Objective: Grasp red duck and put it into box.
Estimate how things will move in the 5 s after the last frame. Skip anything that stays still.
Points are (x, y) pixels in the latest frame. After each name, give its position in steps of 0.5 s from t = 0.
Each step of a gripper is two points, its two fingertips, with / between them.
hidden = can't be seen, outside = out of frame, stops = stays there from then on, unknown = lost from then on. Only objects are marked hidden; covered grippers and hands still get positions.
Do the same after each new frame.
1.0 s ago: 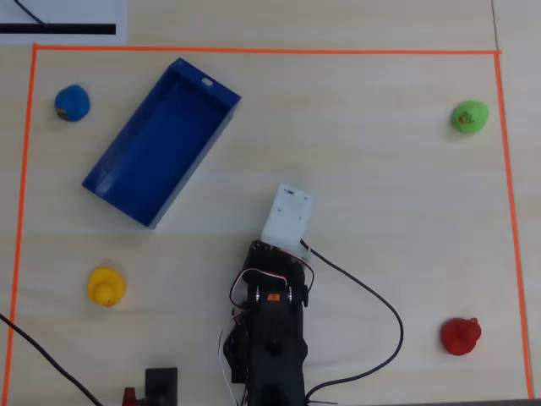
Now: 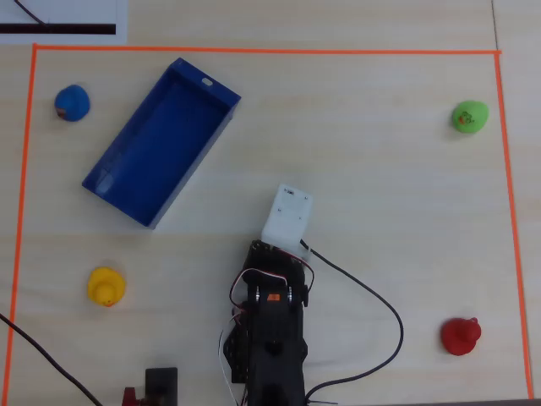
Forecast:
gripper: (270, 250)/(264, 248) (270, 250)/(264, 248) (270, 250)/(268, 249) (296, 231)/(280, 222) (403, 212)/(378, 176) (488, 250)/(470, 205) (523, 288)/(509, 241) (535, 323)/(519, 276) (526, 351)/(510, 306) (502, 354)/(485, 312) (478, 350)/(460, 311)

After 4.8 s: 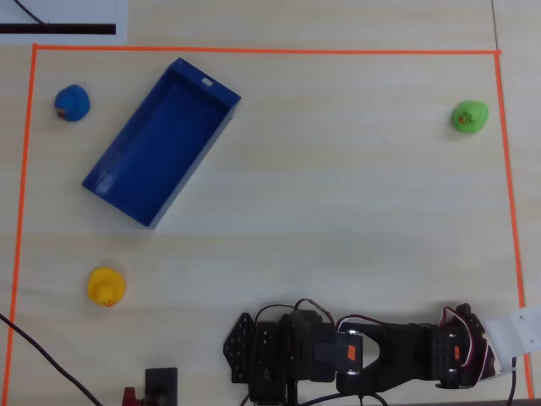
red duck: (461, 336) hidden hidden hidden (326, 178) (253, 179) (179, 180) (164, 166) (173, 156) stops
gripper: (488, 352)/(471, 311) (473, 352)/(469, 345) (465, 353)/(462, 347) (487, 282)/(486, 275) (313, 163)/(309, 158) (185, 157)/(181, 152) (161, 157)/(156, 154) (175, 160)/(137, 136) (258, 196)/(258, 196) (266, 227)/(266, 227) (267, 250)/(267, 250)

